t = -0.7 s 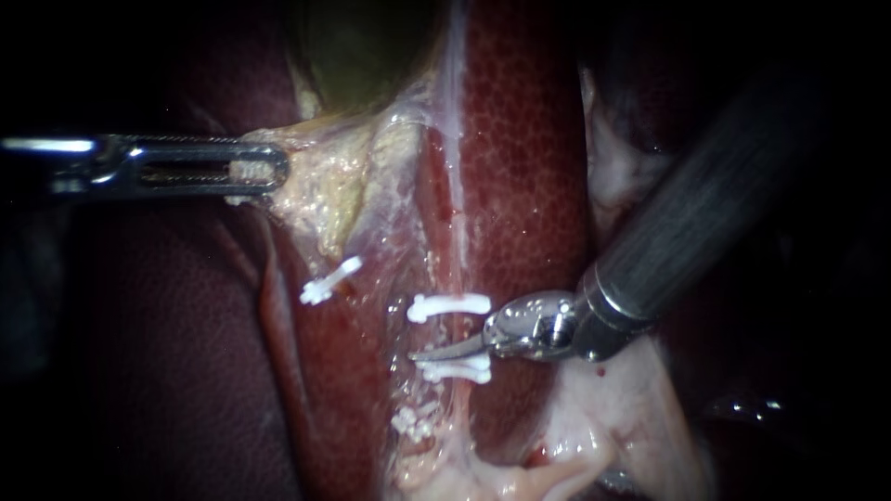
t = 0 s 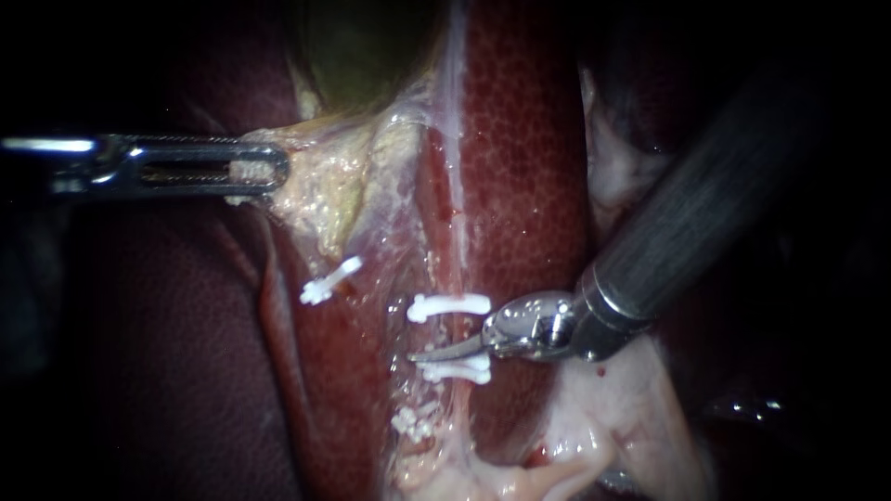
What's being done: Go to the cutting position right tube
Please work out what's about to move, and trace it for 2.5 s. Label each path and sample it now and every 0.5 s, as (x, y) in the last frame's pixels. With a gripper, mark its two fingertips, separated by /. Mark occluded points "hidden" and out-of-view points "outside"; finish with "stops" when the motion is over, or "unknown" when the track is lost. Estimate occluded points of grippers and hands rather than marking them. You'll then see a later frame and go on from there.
right gripper: (411, 356)/(411, 359) (448, 336)/(454, 371) (475, 320)/(479, 372) (457, 321)/(451, 371) (427, 325)/(428, 377) (408, 328)/(416, 381)

